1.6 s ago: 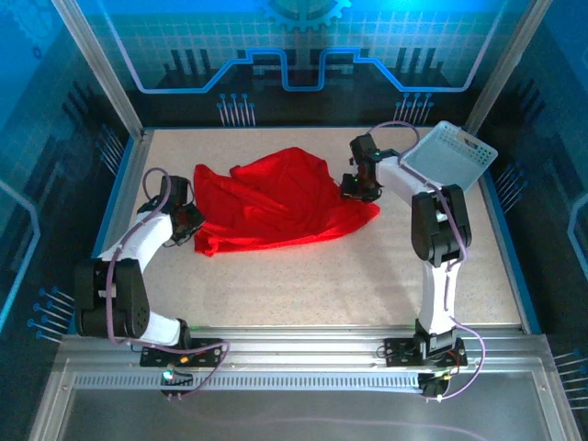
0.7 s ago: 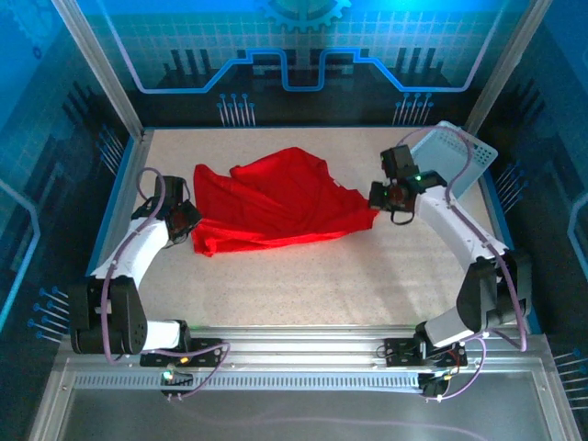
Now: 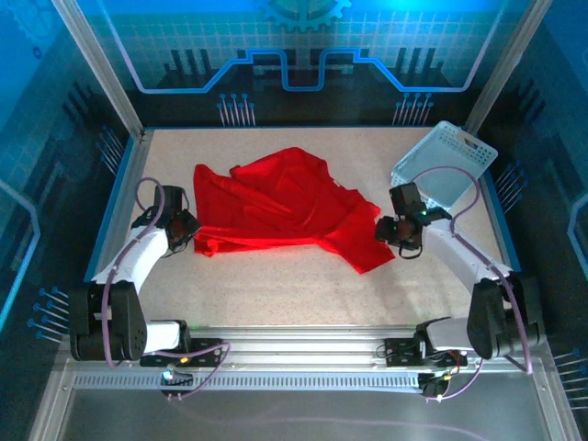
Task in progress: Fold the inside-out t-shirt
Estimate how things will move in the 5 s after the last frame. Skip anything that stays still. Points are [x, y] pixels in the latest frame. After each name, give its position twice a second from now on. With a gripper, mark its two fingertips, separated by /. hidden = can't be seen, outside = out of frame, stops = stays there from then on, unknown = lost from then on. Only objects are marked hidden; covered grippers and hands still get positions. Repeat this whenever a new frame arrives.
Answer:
red t-shirt: [287, 209] [287, 209] [287, 209] [303, 202] [329, 192] [337, 203] [331, 227] [329, 237] stops
robot's left gripper: [187, 232]/[188, 232] [187, 232]/[188, 232] [188, 231]/[188, 231] [185, 212]/[186, 211] [169, 153]/[169, 152] [205, 159]/[205, 159] [220, 206]/[224, 201] [224, 222]/[235, 213] [227, 222]/[233, 215] [230, 218]/[234, 211] [234, 218]/[234, 218]
robot's right gripper: [382, 234]/[399, 239] [380, 242]/[396, 246] [381, 252]/[385, 253] [404, 219]/[405, 220] [493, 122]/[494, 123] [437, 139]/[438, 139] [422, 187]/[423, 187] [420, 183]/[420, 184] stops

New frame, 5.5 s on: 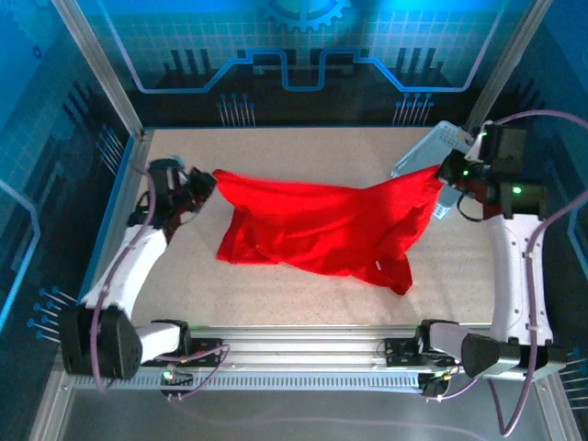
red t-shirt: [329, 227] [324, 192] [339, 200] [317, 196] [309, 172] [301, 149] [305, 190] [310, 231] [307, 225] [305, 222] [303, 222]
robot's left gripper: [213, 180]/[214, 180] [148, 126]/[148, 125] [138, 121]/[138, 121] [186, 115]/[187, 114] [151, 26]/[151, 26] [179, 120]/[179, 120] [202, 231]/[202, 231] [205, 271]/[206, 270] [210, 270]/[210, 269] [198, 250]/[199, 249] [183, 246]/[196, 228]
robot's right gripper: [445, 167]/[446, 167] [509, 115]/[510, 116] [538, 109]/[538, 109] [460, 70]/[461, 70] [475, 12]/[476, 12] [425, 124]/[426, 124] [416, 239]/[416, 239] [424, 277]/[424, 277] [422, 246]/[423, 246] [393, 203]/[394, 203] [380, 192]/[402, 197]

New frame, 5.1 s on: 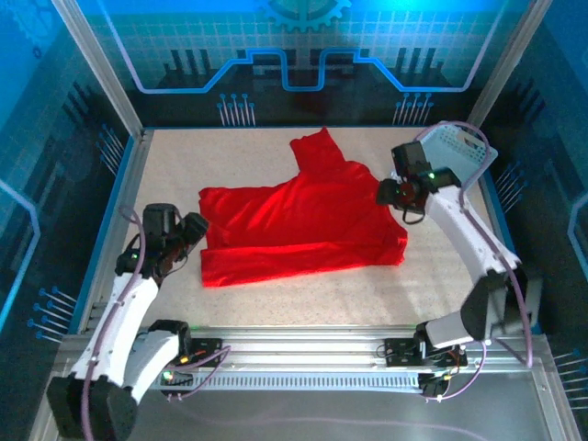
red t-shirt: [303, 221] [303, 221] [301, 218] [299, 214] [298, 216] [297, 221] [297, 222] [297, 223] [300, 227] [306, 233] [306, 234]
robot's left gripper: [188, 240]/[202, 224] [220, 277]/[236, 265] [211, 271]/[222, 258] [203, 265]/[212, 252] [197, 266]/[209, 250] [200, 250]/[216, 231] [202, 268]/[219, 250] [209, 195]/[225, 179] [220, 211]/[233, 198] [209, 208]/[224, 191] [212, 186]/[227, 174]
robot's right gripper: [384, 198]/[408, 202] [390, 254]/[411, 261] [393, 254]/[401, 258] [401, 252]/[401, 252] [396, 246]/[410, 249] [352, 242]/[369, 244] [373, 261]/[390, 267] [340, 187]/[359, 189] [351, 197]/[366, 201] [372, 215]/[388, 220] [352, 180]/[369, 183]

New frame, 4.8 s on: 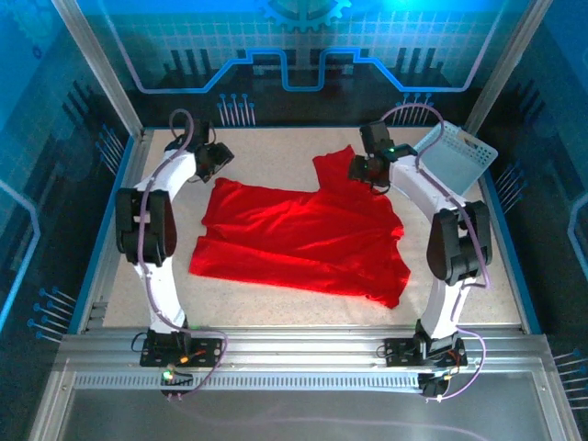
red t-shirt: [307, 234] [306, 234] [305, 234] [300, 232] [300, 232] [300, 232] [300, 232] [301, 222] [301, 205] [300, 210] [298, 220]
robot's left gripper: [212, 172]/[226, 159] [214, 184]/[227, 176] [216, 187]/[217, 186] [194, 186]/[195, 185] [196, 186]/[197, 185] [197, 186]/[199, 185] [199, 188]/[201, 186] [191, 184]/[192, 183] [185, 177]/[186, 176] [185, 178]/[186, 176] [188, 205]/[190, 203]
robot's right gripper: [355, 174]/[372, 178] [345, 179]/[363, 181] [334, 165]/[351, 166] [340, 169]/[356, 171] [339, 144]/[356, 145] [341, 147]/[353, 148] [348, 149]/[352, 150] [362, 141]/[362, 142] [369, 105]/[370, 105] [368, 122]/[369, 123] [382, 182]/[382, 182]

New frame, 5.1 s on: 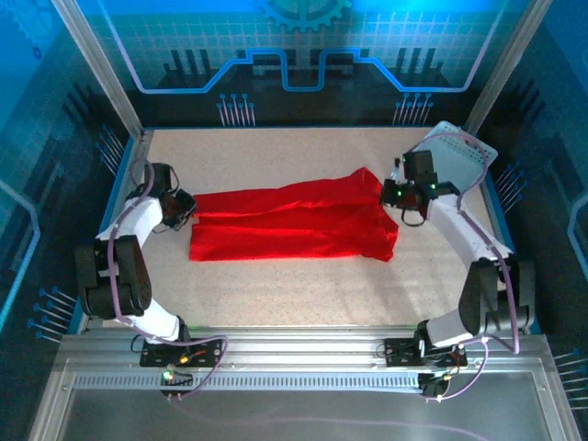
red t-shirt: [298, 222] [299, 224] [298, 224] [298, 226] [299, 228] [295, 234] stops
robot's left gripper: [191, 213]/[192, 211] [189, 226]/[190, 225] [179, 234]/[190, 222] [216, 212]/[231, 201] [216, 228]/[232, 216] [210, 193]/[229, 179] [203, 191]/[222, 180] [196, 195]/[201, 192] [194, 194]/[202, 189] [204, 189]/[213, 183] [203, 193]/[212, 188]
robot's right gripper: [386, 194]/[386, 194] [391, 228]/[391, 228] [383, 230]/[402, 235] [340, 208]/[359, 210] [351, 223]/[369, 228] [349, 212]/[369, 216] [348, 193]/[367, 197] [360, 202]/[378, 207] stops

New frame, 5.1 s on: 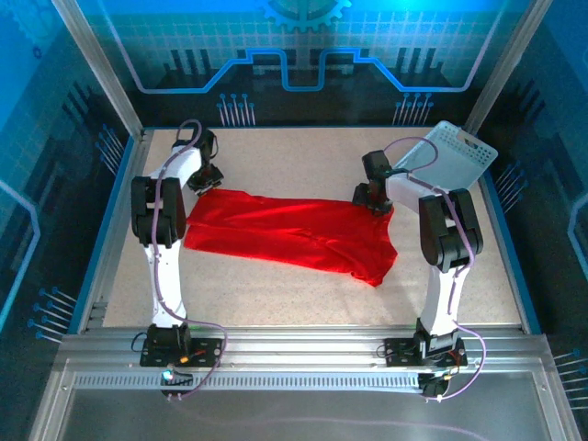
robot's left gripper: [204, 193]/[211, 189] [203, 193]/[203, 192] [187, 191]/[198, 183] [214, 200]/[229, 190] [221, 190]/[236, 181] [239, 176]/[261, 168] [281, 237]/[309, 246] [294, 265]/[316, 274] [260, 244]/[284, 244] [274, 217]/[296, 218] [261, 244]/[289, 251]
robot's right gripper: [360, 202]/[378, 207] [363, 203]/[381, 208] [360, 200]/[378, 205] [357, 201]/[377, 205] [362, 233]/[381, 240] [347, 243]/[368, 246] [382, 226]/[402, 233] [351, 236]/[370, 238] [348, 252]/[368, 253] [335, 276]/[357, 278] [339, 262]/[361, 263]

